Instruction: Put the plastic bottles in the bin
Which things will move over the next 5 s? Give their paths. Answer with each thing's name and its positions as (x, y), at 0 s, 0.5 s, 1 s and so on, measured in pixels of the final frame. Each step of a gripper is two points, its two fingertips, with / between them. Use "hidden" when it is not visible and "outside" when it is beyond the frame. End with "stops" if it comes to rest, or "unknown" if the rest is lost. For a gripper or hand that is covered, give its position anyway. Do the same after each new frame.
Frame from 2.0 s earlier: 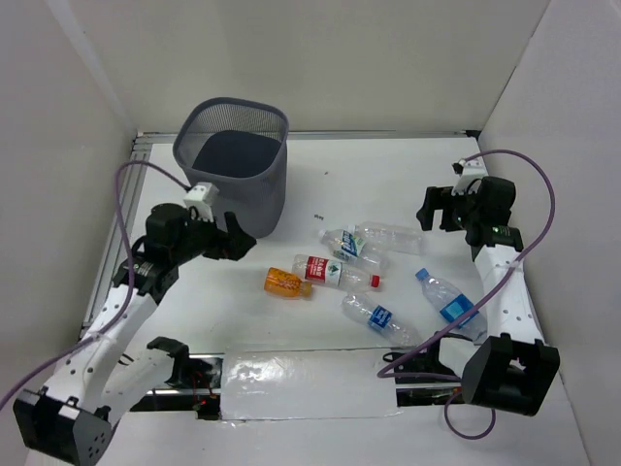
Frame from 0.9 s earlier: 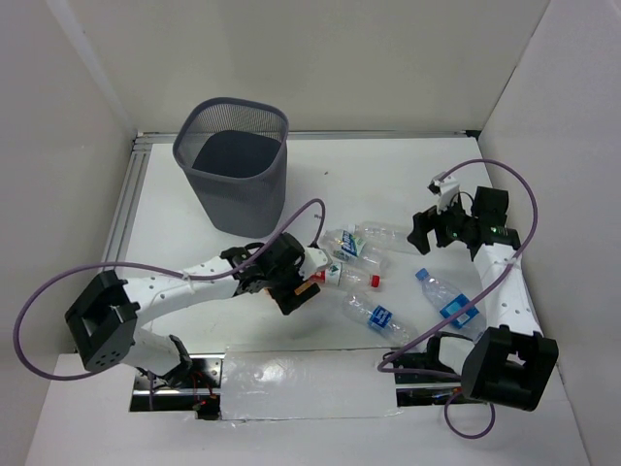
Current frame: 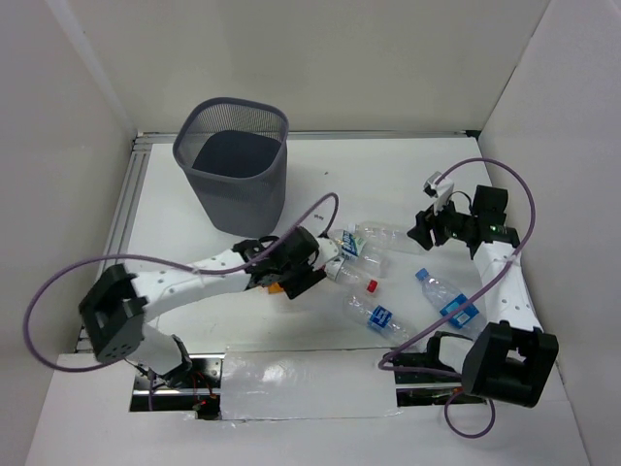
small orange bottle: (285, 283) (272, 151) (234, 168) (240, 178) (247, 188) (255, 197) hidden hidden hidden hidden hidden
clear unlabelled bottle: (389, 237) (389, 237) (389, 237) (338, 185) (285, 131) (231, 79) (242, 168) hidden hidden hidden hidden
bottle with red label and red cap: (337, 267) (337, 267) (337, 267) (337, 267) (337, 267) (337, 267) (337, 267) (337, 267) (335, 277) (344, 281) (311, 150)
bottle with blue label and white cap: (380, 319) (380, 319) (380, 319) (380, 319) (380, 319) (380, 319) (380, 319) (380, 319) (378, 326) (377, 334) (377, 332)
robot's left gripper: (288, 263)/(301, 285) (263, 133)/(293, 146) (211, 114)/(249, 113) (277, 205)/(310, 215) (283, 272)/(311, 269) (286, 279)/(314, 274) (294, 278)/(318, 268) (322, 266)/(344, 245) (320, 281)/(340, 263) (335, 270)/(350, 264) (299, 139)/(317, 136)
robot's right gripper: (408, 233)/(422, 219) (402, 233)/(418, 214) (397, 238)/(408, 211) (390, 249)/(394, 228) (382, 167)/(389, 150) (239, 103)/(245, 81) (221, 135)/(235, 108) (370, 114)/(394, 94) (404, 174)/(429, 158) (428, 203)/(434, 198) (394, 240)/(409, 216)

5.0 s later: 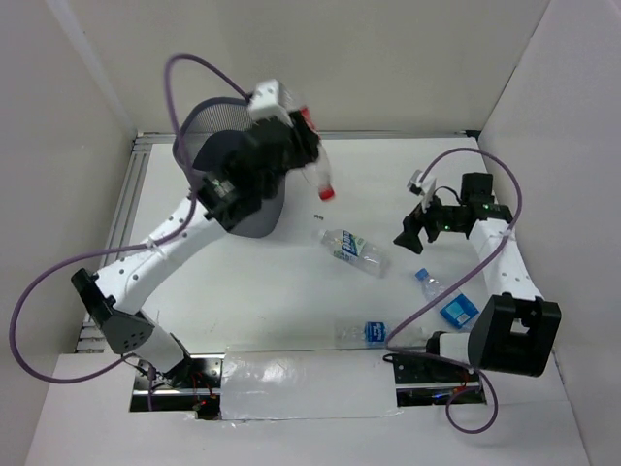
bottle with red label and red cap: (310, 149) (221, 130) hidden (233, 161) stops
bottle with green and blue label: (353, 249) (353, 249) (351, 248) (337, 151) (256, 58) (218, 164) hidden hidden hidden hidden hidden
bottle with blue label and white cap: (377, 332) (377, 332) (377, 332) (377, 332) (377, 332) (377, 332) (379, 331) (355, 243) (316, 158) (210, 89) (252, 162)
robot's left gripper: (298, 139)/(316, 135) (196, 110)/(220, 97) (257, 141)/(294, 145) (286, 273)/(308, 297) (316, 296)/(334, 326) (327, 297)/(343, 328) (359, 309)/(366, 343) (360, 313)/(364, 333) (298, 166)/(317, 181) (192, 119)/(216, 118) (221, 127)/(262, 130)
robot's right gripper: (394, 240)/(409, 216) (366, 243)/(380, 216) (351, 257)/(363, 232) (350, 220)/(359, 207) (257, 71)/(269, 48) (219, 137)/(233, 108) (387, 129)/(412, 108) (433, 206)/(459, 189) (438, 237)/(448, 230) (429, 266)/(450, 248) (429, 300)/(451, 283)

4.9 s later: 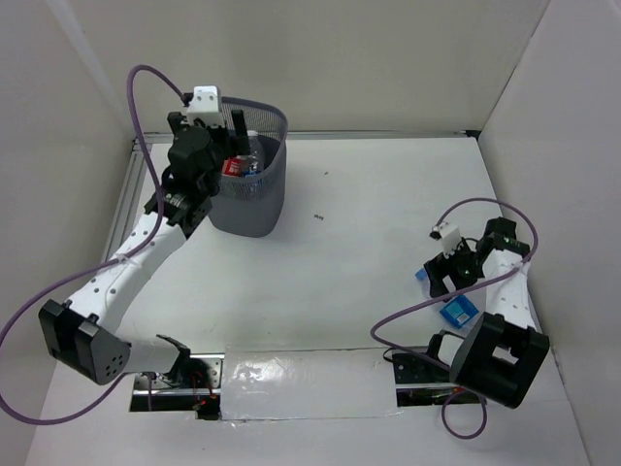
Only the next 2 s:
bottle with blue label and blue cap: (452, 305) (450, 308) (363, 256) (274, 203) (210, 162)
robot's left gripper: (202, 124)/(242, 123) (278, 227)/(310, 246) (276, 285)/(305, 301) (278, 293)/(307, 307) (277, 291)/(307, 303)
robot's right gripper: (431, 294)/(453, 277) (432, 298)/(444, 290) (397, 139)/(399, 136) (236, 74)/(238, 71) (229, 94)/(254, 70)

